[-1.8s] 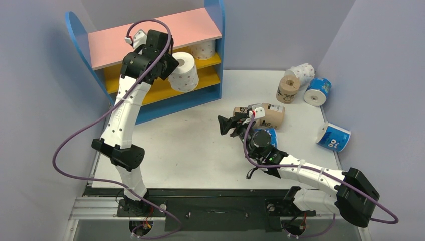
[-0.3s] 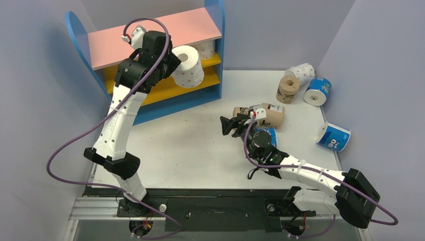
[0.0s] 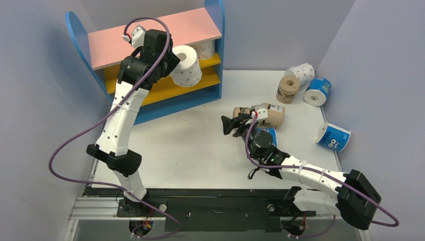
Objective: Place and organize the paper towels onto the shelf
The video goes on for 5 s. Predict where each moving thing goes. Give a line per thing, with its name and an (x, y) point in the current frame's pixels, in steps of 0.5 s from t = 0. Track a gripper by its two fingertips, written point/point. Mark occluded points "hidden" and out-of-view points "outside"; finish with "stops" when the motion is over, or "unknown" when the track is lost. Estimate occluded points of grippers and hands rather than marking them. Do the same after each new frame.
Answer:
white dotted paper roll: (185, 66) (184, 66) (183, 66) (183, 65) (184, 64) (182, 63) (180, 62) (181, 62) (181, 61) (182, 57) (182, 56)
robot's left gripper: (172, 64)/(175, 59) (170, 63)/(174, 59) (170, 63)/(174, 59) (168, 60)/(172, 56) (172, 57)/(176, 54) (169, 56)/(173, 53) (168, 56)/(171, 52) (169, 55)/(173, 52) (169, 55)/(173, 51) (169, 58)/(179, 49) (163, 64)/(178, 49)
robot's right gripper: (223, 116)/(236, 113) (223, 116)/(237, 114) (224, 116)/(237, 113) (221, 113)/(234, 111) (206, 101)/(220, 97) (194, 86)/(209, 82) (190, 77)/(205, 72) (184, 73)/(199, 68) (180, 70)/(195, 65) (180, 66)/(195, 62) (180, 66)/(195, 62)

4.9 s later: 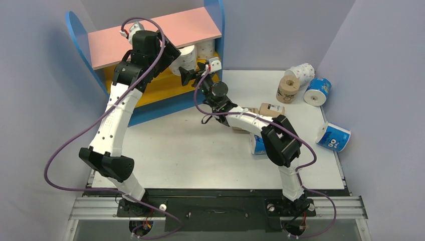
white dotted paper roll: (182, 57) (181, 56) (181, 55) (180, 53) (179, 53) (179, 53) (179, 53) (178, 51) stops
robot's left gripper: (165, 64)/(178, 50) (157, 85)/(173, 74) (145, 108)/(161, 100) (142, 119)/(157, 111) (140, 120)/(156, 113) (141, 122)/(156, 114) (140, 122)/(156, 115) (139, 122)/(155, 115) (139, 123)/(155, 115) (139, 123)/(155, 115) (143, 123)/(159, 115)
robot's right gripper: (180, 66)/(195, 62) (179, 64)/(194, 60) (175, 60)/(191, 56) (172, 57)/(188, 54) (177, 69)/(193, 65) (189, 62)/(189, 62) (186, 57)/(186, 57) (182, 58)/(182, 58) (180, 57)/(180, 57) (183, 66)/(183, 66) (208, 88)/(218, 86)

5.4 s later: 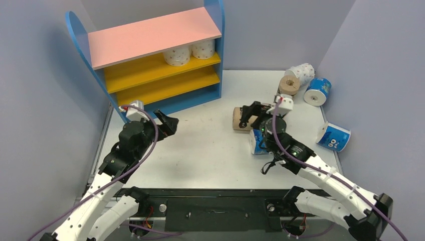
blue wrapped paper roll: (263, 141) (263, 141) (263, 141) (263, 141) (255, 144) (240, 150) (240, 151) (233, 152) (233, 151) stops
robot's left gripper: (162, 125)/(178, 119) (180, 135)/(196, 131) (181, 140)/(196, 135) (181, 145)/(196, 140) (184, 146)/(198, 140) (184, 146)/(198, 141) (203, 151)/(217, 148) (218, 155)/(229, 154) stops
robot's right gripper: (244, 106)/(261, 110) (293, 111)/(306, 125) (286, 108)/(296, 121) (266, 122)/(279, 132) (255, 133)/(268, 141) (239, 143)/(253, 148) (241, 142)/(253, 148) (233, 150)/(244, 154) (236, 150)/(246, 154) (234, 149)/(242, 153) (231, 148)/(237, 151)

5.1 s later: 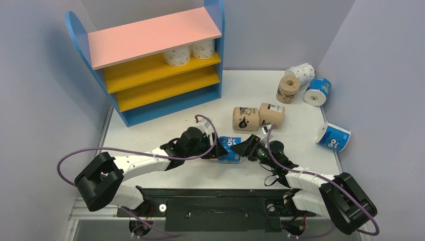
blue wrapped paper roll: (229, 150) (229, 151) (236, 146) (226, 146) (214, 139) (209, 128) (207, 123) stops
robot's left gripper: (220, 154)/(228, 153) (218, 152)/(226, 152) (200, 136)/(209, 136) (182, 140)/(193, 138) (169, 145)/(182, 140) (164, 146)/(177, 141) (163, 147)/(176, 141) (163, 148)/(177, 142) (163, 148)/(179, 141) (169, 147)/(183, 140) (170, 147)/(184, 140)
robot's right gripper: (231, 148)/(236, 150) (232, 148)/(235, 150) (236, 144)/(242, 144) (224, 146)/(232, 142) (209, 141)/(215, 135) (202, 132)/(208, 126) (196, 124)/(201, 119) (194, 127)/(204, 118) (207, 108)/(222, 106) (212, 113)/(225, 116) (206, 116)/(219, 119)

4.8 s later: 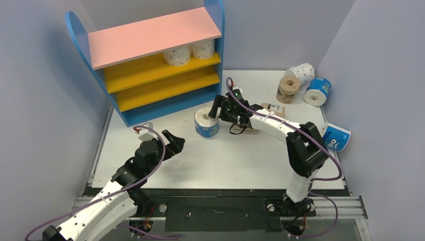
blue wrapped paper roll: (207, 123) (207, 123) (207, 123) (210, 108) (212, 66) (211, 52) (209, 48) (207, 45) (205, 41) (202, 37) (200, 33)
robot's left gripper: (170, 146)/(184, 140) (171, 147)/(185, 140) (171, 147)/(186, 140) (169, 138)/(184, 132) (167, 104)/(184, 99) (173, 66)/(194, 70) (167, 52)/(189, 62) (181, 52)/(199, 67) (178, 48)/(198, 62) (181, 48)/(201, 62) (178, 44)/(199, 57)
robot's right gripper: (208, 115)/(220, 118) (205, 116)/(216, 118) (209, 117)/(215, 118) (214, 111)/(221, 112) (219, 60)/(227, 62) (218, 45)/(225, 48) (216, 41)/(222, 45) (214, 39)/(220, 42) (214, 36)/(220, 40) (213, 30)/(219, 33) (208, 28)/(214, 32)

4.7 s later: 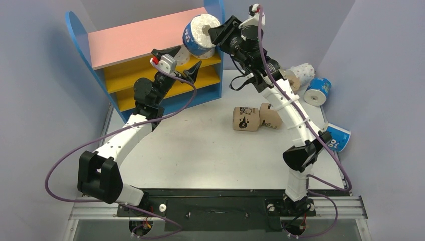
blue wrapped paper roll: (201, 35) (199, 31) (201, 29) (202, 27) (200, 27) (199, 26) (198, 23) (197, 20) (198, 17) (198, 15) (198, 13)
robot's left gripper: (182, 47)/(201, 60) (178, 42)/(199, 55) (186, 36)/(206, 49) (188, 33)/(209, 45) (186, 29)/(209, 39) (185, 23)/(208, 32) (183, 18)/(206, 26) (183, 17)/(206, 22) stops
robot's right gripper: (209, 30)/(215, 34) (208, 26)/(214, 30) (208, 26)/(214, 30) (209, 23)/(215, 28) (207, 22)/(216, 29) (210, 21)/(221, 29) (233, 41)/(244, 48) (236, 90)/(247, 94) (233, 116)/(245, 117) (236, 119)/(248, 119) (239, 122)/(250, 122)

